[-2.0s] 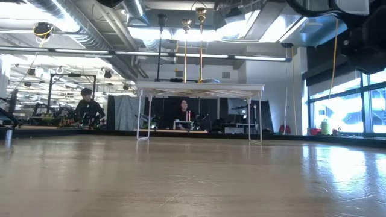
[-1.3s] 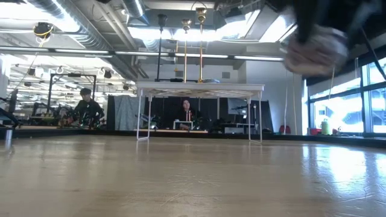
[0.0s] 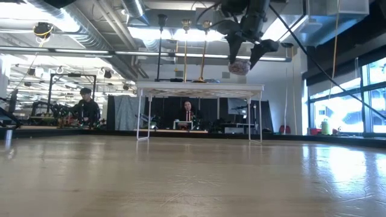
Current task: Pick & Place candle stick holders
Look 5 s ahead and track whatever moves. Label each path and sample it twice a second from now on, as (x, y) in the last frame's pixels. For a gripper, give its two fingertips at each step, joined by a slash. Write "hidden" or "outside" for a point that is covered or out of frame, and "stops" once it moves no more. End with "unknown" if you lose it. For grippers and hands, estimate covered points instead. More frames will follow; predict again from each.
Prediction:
multicolored patterned candle jar: (239, 67) (238, 66) (236, 63) (237, 61) (248, 60) (240, 67) (238, 75) (235, 77) stops
robot's right gripper: (232, 64)/(248, 70) (231, 63)/(247, 69) (229, 60)/(245, 66) (231, 57)/(245, 64) (251, 58)/(250, 64) (244, 67)/(242, 70) (242, 76)/(240, 78) (238, 77)/(237, 79) stops

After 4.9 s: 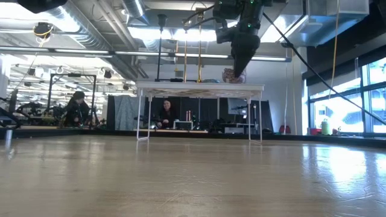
robot's right gripper: (236, 77)/(235, 78) (236, 77)/(235, 78) (236, 77)/(235, 78) (236, 77)/(235, 78) (237, 77)/(236, 78) (240, 79)/(239, 78) (241, 78)/(238, 74) (242, 62)/(240, 63) outside/(261, 24) outside outside

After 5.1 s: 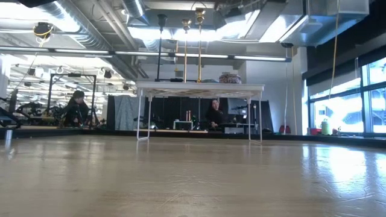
pink patterned candle jar: hidden hidden hidden hidden hidden hidden hidden hidden hidden (329, 22) (293, 34)
robot's right gripper: outside outside outside outside outside outside outside outside outside (357, 28)/(341, 41) (275, 36)/(284, 39)

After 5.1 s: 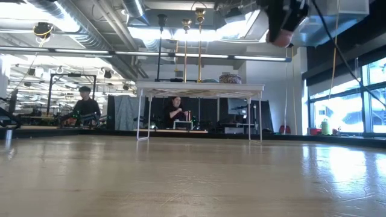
pink patterned candle jar: (279, 38) (274, 63) (260, 68) (247, 73) (244, 76) (243, 78) (239, 76) stops
robot's right gripper: (272, 43)/(282, 44) (263, 67)/(280, 69) (244, 85)/(262, 88) (236, 74)/(252, 79) (233, 79)/(249, 84) (232, 79)/(249, 84) (227, 77)/(245, 83) stops

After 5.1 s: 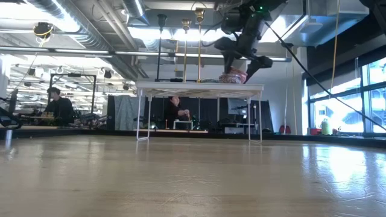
robot's left gripper: outside outside outside outside outside outside (143, 4)/(143, 4) stops
robot's right gripper: (225, 77)/(243, 84) (223, 76)/(241, 83) (223, 76)/(240, 83) (225, 76)/(240, 84) (212, 67)/(226, 78) (211, 66)/(222, 76) (217, 71)/(221, 74) (223, 82)/(223, 82) (222, 82)/(222, 82) (227, 83)/(227, 83) (231, 81)/(231, 81)

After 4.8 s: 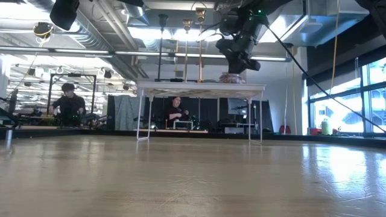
robot's left gripper: (142, 4)/(142, 4) (142, 4)/(142, 4) (141, 4)/(141, 4) (143, 9)/(143, 8) (141, 6)/(141, 6) (136, 6)/(136, 6) outside (139, 7)/(139, 6) (157, 22)/(157, 21) (170, 28)/(170, 28) (171, 27)/(171, 27)
robot's right gripper: (229, 82)/(229, 82) (231, 81)/(231, 81) (224, 65)/(224, 65) (219, 54)/(219, 54) (220, 59)/(220, 59) (256, 1)/(256, 1) outside outside outside (340, 17)/(340, 17) (333, 46)/(333, 46)

